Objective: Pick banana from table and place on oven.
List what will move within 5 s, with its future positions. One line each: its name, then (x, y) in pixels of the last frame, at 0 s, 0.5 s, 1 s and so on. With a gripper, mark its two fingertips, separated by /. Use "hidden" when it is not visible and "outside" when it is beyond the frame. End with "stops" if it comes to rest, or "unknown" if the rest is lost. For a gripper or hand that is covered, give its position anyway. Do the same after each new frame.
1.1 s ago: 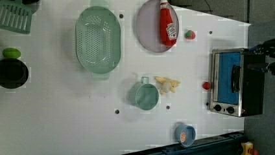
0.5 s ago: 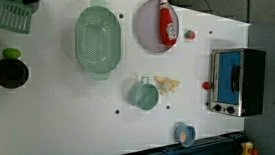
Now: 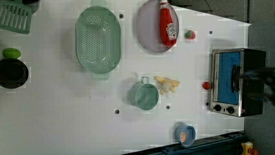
peeled toy banana: (167, 85) (167, 85) (167, 85) (167, 85) (170, 86) (183, 80) (218, 73) (261, 69) (271, 80) (265, 88) (260, 87)
black robot gripper: (238, 76)/(247, 95) (196, 74)/(208, 89) (177, 74)/(187, 88) (166, 79)/(176, 90) (163, 82)/(172, 90) (178, 77)/(187, 83) (214, 69)/(224, 76) (258, 64)/(267, 72) (267, 77)/(274, 85) (260, 84)/(270, 94) (262, 80)/(270, 95)

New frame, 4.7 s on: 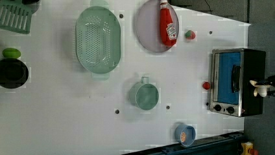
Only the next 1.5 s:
black robot gripper: (255, 83)/(266, 93) (268, 77)/(273, 96) outside (258, 58)/(269, 77)

